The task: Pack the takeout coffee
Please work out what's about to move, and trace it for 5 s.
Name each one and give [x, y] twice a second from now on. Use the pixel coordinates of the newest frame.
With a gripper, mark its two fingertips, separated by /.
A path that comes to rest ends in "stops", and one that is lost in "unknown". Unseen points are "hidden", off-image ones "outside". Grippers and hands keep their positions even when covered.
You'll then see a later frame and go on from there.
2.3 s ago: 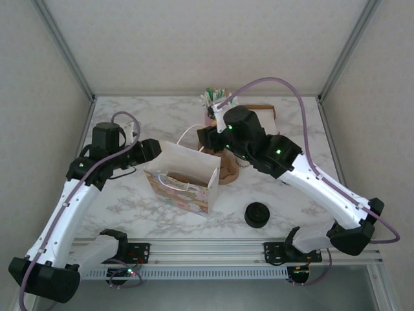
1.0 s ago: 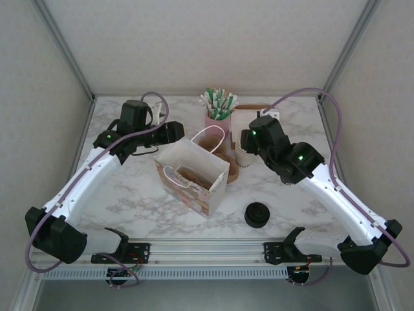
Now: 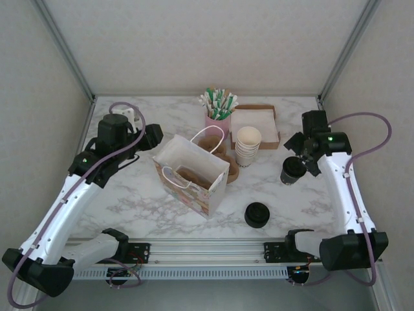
right gripper: [291, 150]/[305, 161] [289, 153]/[302, 162] [285, 149]/[296, 143] [284, 163]/[285, 145] [288, 169]/[286, 150] [290, 175]/[288, 155] [291, 174]/[289, 156] stops

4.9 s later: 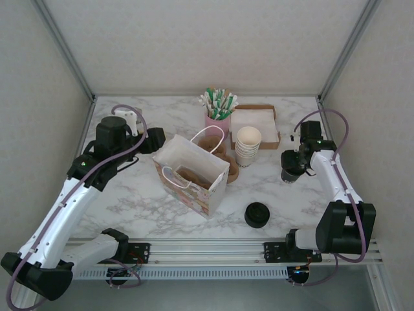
black lidded coffee cup: [292, 170] [290, 163] [281, 142] [261, 130] [217, 135] [191, 145] [186, 153] [184, 160] [184, 163] [185, 164] [185, 166]
left gripper: [162, 144]/[157, 131] [158, 133]/[152, 120] [153, 131]/[146, 118] [155, 133]/[148, 119] [157, 138]/[151, 125] [156, 143]/[150, 129] [157, 147]/[152, 133] [161, 152]/[156, 139] [164, 153]/[160, 143] [164, 153]/[162, 146] [164, 153]/[163, 149]
right gripper: [293, 176]/[292, 158] [290, 170]/[291, 151] [278, 146]/[290, 132] [262, 135]/[281, 123] [219, 141]/[234, 122] [189, 150]/[201, 132] [183, 157]/[193, 140] [180, 165]/[190, 148] [180, 168]/[190, 151] [180, 170]/[190, 153] [180, 171]/[190, 154]

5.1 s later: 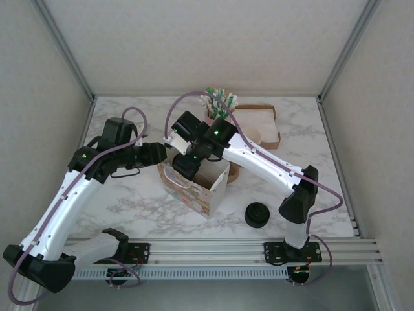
floral paper bag: [193, 176] [193, 176] [193, 174] [192, 172] [187, 173] [185, 173] [183, 173] stops
left gripper: [164, 153]/[163, 150] [163, 154]/[162, 150] [160, 155]/[159, 152] [161, 155]/[160, 152] [155, 160]/[148, 147] [135, 165]/[127, 152] [143, 177]/[135, 165] [146, 184]/[139, 173] [145, 181]/[138, 170] [149, 179]/[143, 167] [154, 184]/[149, 172]
right gripper: [180, 172]/[190, 155] [181, 173]/[190, 156] [181, 176]/[191, 159] [182, 178]/[192, 162] [181, 180]/[190, 164] [179, 181]/[189, 165] [176, 181]/[186, 164] stops

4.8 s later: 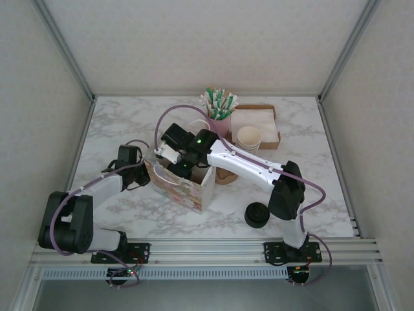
left gripper: [153, 181]/[148, 169] [155, 186]/[150, 174] [155, 187]/[150, 174] [156, 187]/[150, 174] stops

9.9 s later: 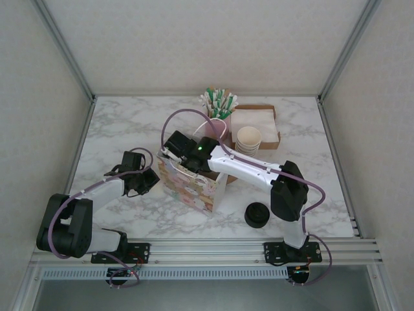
left gripper: [160, 183]/[151, 172] [160, 183]/[151, 172] [157, 186]/[148, 175] [159, 189]/[150, 178] [170, 191]/[161, 180] [176, 192]/[167, 181] [176, 192]/[167, 181] [176, 192]/[167, 181] [175, 191]/[166, 180] [175, 191]/[166, 180] [173, 189]/[164, 178]
right gripper: [182, 182]/[192, 167] [181, 184]/[191, 168] [182, 184]/[192, 168] [183, 184]/[192, 168] [183, 183]/[192, 168] [183, 184]/[192, 167] [182, 186]/[193, 168] [182, 181]/[193, 163] [184, 183]/[195, 165] [184, 184]/[196, 166] [180, 174]/[192, 156]

